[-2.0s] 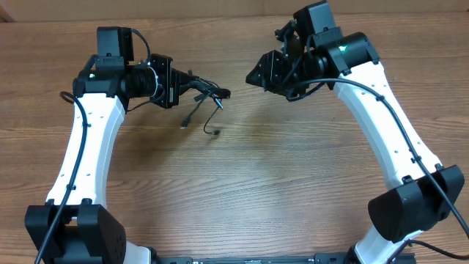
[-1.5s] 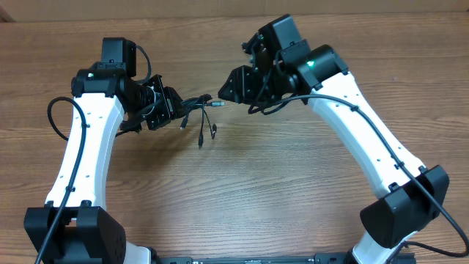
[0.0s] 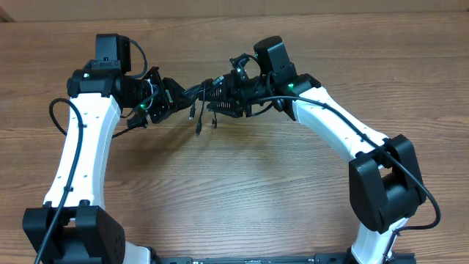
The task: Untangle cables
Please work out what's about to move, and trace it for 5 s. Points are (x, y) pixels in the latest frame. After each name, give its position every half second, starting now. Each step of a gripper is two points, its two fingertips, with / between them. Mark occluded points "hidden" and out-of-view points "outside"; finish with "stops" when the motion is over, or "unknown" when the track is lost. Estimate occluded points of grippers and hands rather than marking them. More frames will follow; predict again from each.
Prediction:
black cable bundle: (203, 95) (201, 85) (199, 76) (196, 77) (200, 90) (208, 95) (213, 103) (215, 101) (210, 102) (216, 99) (213, 91)
robot's left gripper: (190, 98)/(190, 98) (201, 98)/(201, 98) (209, 99)/(209, 98) (187, 88)/(187, 88) (175, 95)/(175, 95) (204, 105)/(204, 105) (211, 106)/(211, 106) (209, 103)/(210, 103) (190, 109)/(190, 109) (213, 103)/(213, 102) (210, 82)/(210, 82)
robot's right gripper: (202, 98)/(208, 106) (195, 72)/(202, 85) (193, 71)/(199, 80) (237, 85)/(245, 92) (219, 97)/(231, 95) (201, 105)/(211, 103) (217, 110)/(227, 109) (236, 101)/(236, 101) (252, 86)/(252, 86) (223, 99)/(223, 99) (209, 104)/(221, 106)

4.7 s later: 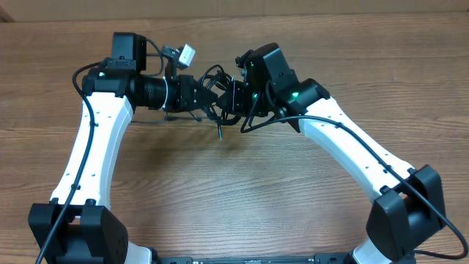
black cable bundle: (219, 98) (209, 87) (216, 79) (214, 72) (210, 57) (200, 81) (191, 104) (191, 97) (191, 89) (191, 82) (204, 82)
robot's left gripper: (216, 97)/(216, 97) (207, 79)/(207, 79) (201, 73)/(201, 73) (203, 70)/(204, 70) (200, 51)/(200, 50) (189, 91)/(189, 90) (177, 96)/(177, 96) (177, 94)/(177, 94) (182, 92)/(182, 92) (177, 81)/(177, 81) (198, 86)/(198, 86)
robot's right gripper: (220, 104)/(220, 104) (211, 101)/(231, 105) (263, 77)/(283, 90) (237, 102)/(246, 108) (250, 111)/(262, 115) (242, 99)/(254, 102) (201, 111)/(215, 113) (172, 113)/(184, 115) (176, 107)/(180, 108) (200, 107)/(200, 107) (212, 83)/(212, 83)

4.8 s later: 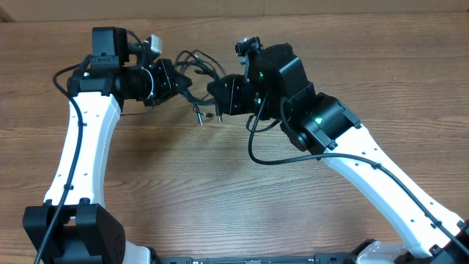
black cable bundle: (199, 79) (211, 86) (216, 84) (211, 75) (212, 76) (214, 81) (216, 87) (223, 84) (230, 75) (236, 77) (232, 97)
robot's left gripper: (189, 82)/(189, 82) (211, 88)/(211, 88) (210, 80)/(210, 79) (206, 73)/(206, 73) (203, 76)/(203, 75) (209, 81)/(209, 81) (211, 82)/(211, 82) (209, 75)/(209, 75) (215, 63)/(215, 62) (219, 70)/(219, 70) (222, 107)/(222, 107)
robot's right gripper: (212, 88)/(212, 88) (225, 77)/(225, 77) (224, 84)/(224, 84) (210, 85)/(230, 88) (219, 82)/(237, 84) (230, 86)/(230, 86) (239, 87)/(240, 87) (239, 81)/(258, 83) (231, 89)/(250, 86) (238, 76)/(261, 69) (269, 77)/(290, 79)

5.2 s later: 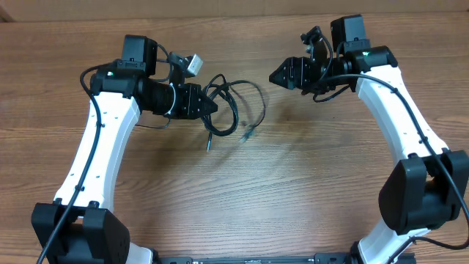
robot's left gripper: (215, 107)/(216, 107) (211, 102)/(212, 102) (212, 103)/(212, 102) (211, 103)/(211, 103) (204, 102)/(204, 102) (206, 102)/(206, 102) (201, 101)/(201, 101) (217, 92)/(218, 92) (215, 93)/(215, 93) (213, 95)/(213, 95) (203, 96)/(203, 96)
robot's right gripper: (271, 81)/(290, 85) (241, 108)/(259, 109) (224, 102)/(238, 101) (226, 112)/(228, 111) (237, 100)/(237, 100) (230, 99)/(230, 99) (269, 72)/(271, 75) (246, 95)/(258, 96) (237, 102)/(250, 101) (233, 108)/(233, 108) (226, 111)/(226, 111)

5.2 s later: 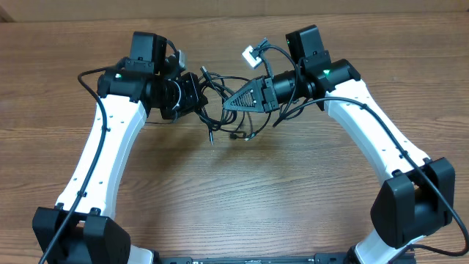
black cable bundle: (221, 104) (215, 103) (212, 106) (219, 109) (223, 110) (225, 92) (224, 67) (226, 69) (235, 85) (237, 90) (237, 91)
robot's left gripper: (203, 100)/(203, 100) (192, 102)/(192, 102) (191, 101)/(192, 101) (201, 103)/(201, 103) (209, 103)/(209, 103) (210, 89)/(211, 89) (210, 52)/(210, 52) (214, 56)/(215, 56) (228, 76)/(228, 76) stops
robot's right gripper: (227, 106)/(227, 106) (254, 91)/(266, 96) (233, 92)/(248, 93) (226, 91)/(238, 92) (233, 93)/(238, 94) (257, 111)/(259, 111) (237, 128)/(237, 128) (227, 129)/(247, 130) (238, 103)/(257, 99) (231, 93)/(241, 90) (222, 99)/(222, 99)

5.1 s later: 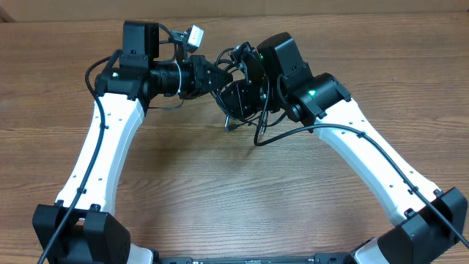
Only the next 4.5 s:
black cable bundle: (237, 92) (237, 97) (236, 99) (238, 89) (239, 82) (240, 86) (239, 98) (230, 109) (215, 116) (203, 127)
robot's left gripper: (230, 77)/(230, 77) (229, 82)/(231, 81) (235, 90)/(235, 90) (241, 66)/(242, 66) (233, 59)/(233, 59) (234, 63)/(234, 63) (217, 82)/(217, 82) (198, 103)/(198, 103) (196, 103)/(196, 103) (161, 110)/(186, 107)
robot's right gripper: (223, 98)/(223, 98) (248, 76)/(248, 76) (296, 65)/(296, 65) (276, 97)/(295, 104) (263, 83)/(281, 84) (248, 84)/(255, 84) (257, 91)/(257, 91) (246, 77)/(246, 77) (289, 84)/(293, 85) (292, 84)/(302, 86)

